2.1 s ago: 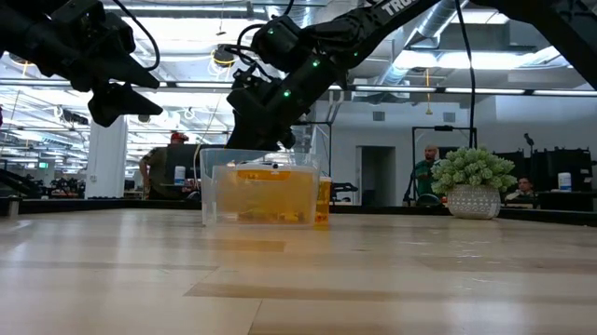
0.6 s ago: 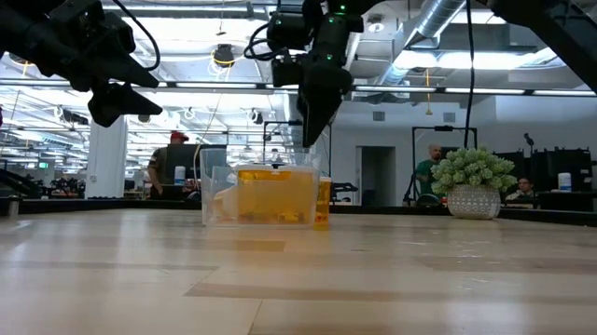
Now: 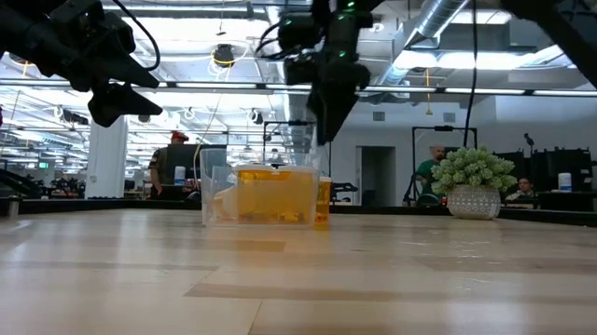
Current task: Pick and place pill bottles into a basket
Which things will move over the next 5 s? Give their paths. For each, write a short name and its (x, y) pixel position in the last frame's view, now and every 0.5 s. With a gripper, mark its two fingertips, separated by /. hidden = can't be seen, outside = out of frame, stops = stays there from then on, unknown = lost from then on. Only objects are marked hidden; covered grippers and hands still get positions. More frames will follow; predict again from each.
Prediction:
orange pill bottle: (317, 200) (317, 200) (317, 200) (317, 200) (317, 200) (317, 200) (319, 200) (328, 195) (336, 180) (328, 129) (303, 99)
robot's right gripper: (325, 142)/(318, 146) (338, 148)/(331, 149) (329, 154)/(322, 155) (324, 177)/(314, 175) (322, 189)/(311, 185) (318, 187)/(310, 185) (317, 186)/(313, 185) (330, 189)/(325, 188) (337, 169)/(333, 170) (331, 119)/(329, 123) (308, 83)/(307, 90)

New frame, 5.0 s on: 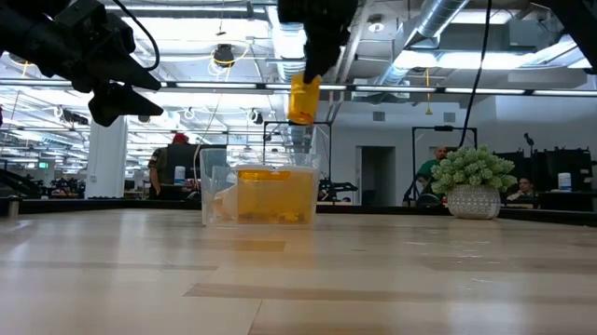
orange pill bottle: (303, 99) (268, 86) (246, 94) (234, 105) (239, 130) (243, 154) (241, 177) (235, 194) stops
robot's left gripper: (162, 111)/(160, 89) (162, 111)/(159, 88) (162, 110)/(158, 87) (162, 110)/(158, 87) (162, 110)/(158, 87) (161, 110)/(158, 87) (161, 110)/(157, 86) (163, 108)/(161, 84) (179, 10)/outside (173, 45)/(167, 15) (167, 55)/(162, 30)
robot's right gripper: (308, 83)/(307, 90) (275, 68)/(276, 79) (250, 70)/(252, 82) (237, 79)/(238, 93) (238, 102)/(238, 115) (242, 136)/(242, 146) (249, 145)/(246, 153) (242, 106)/(240, 115) (265, 1)/(271, 22) outside outside/(434, 15)

